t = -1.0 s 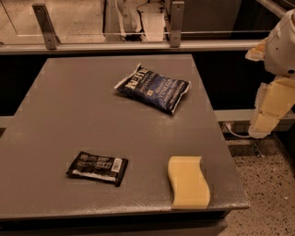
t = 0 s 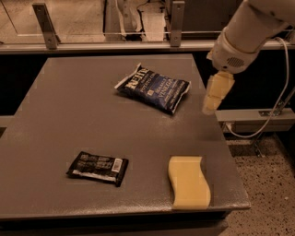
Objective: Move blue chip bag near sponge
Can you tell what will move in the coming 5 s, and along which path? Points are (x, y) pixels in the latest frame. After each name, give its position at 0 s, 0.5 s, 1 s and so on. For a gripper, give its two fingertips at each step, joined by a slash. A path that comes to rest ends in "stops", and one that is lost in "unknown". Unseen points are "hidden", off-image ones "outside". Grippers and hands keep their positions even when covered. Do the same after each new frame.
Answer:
blue chip bag: (153, 89) (153, 89) (153, 89) (152, 89) (151, 87) (150, 84) (153, 82) (160, 83) (170, 95) (180, 113) (187, 125)
robot gripper: (207, 57)/(207, 112) (187, 62)/(182, 107) (183, 63)/(178, 108) (175, 69)/(172, 109) (171, 78)/(171, 103) (171, 85)/(170, 97) (175, 81)/(175, 88) (183, 82)/(183, 88) (194, 93)/(195, 100) (206, 111)/(207, 119) (214, 124)/(215, 131)

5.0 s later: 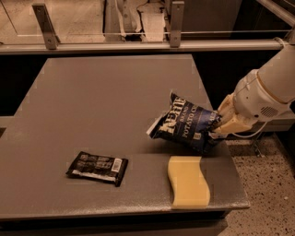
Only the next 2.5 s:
blue chip bag: (187, 125) (186, 126) (184, 127) (189, 136) (193, 143) (194, 144)
yellow sponge: (189, 183) (189, 183) (189, 183) (186, 189) (183, 196) (182, 197)
robot gripper: (214, 124)/(215, 131) (213, 124)/(214, 132) (212, 125)/(212, 133) (208, 106)/(216, 151) (216, 92)/(229, 160) (223, 87)/(237, 161)

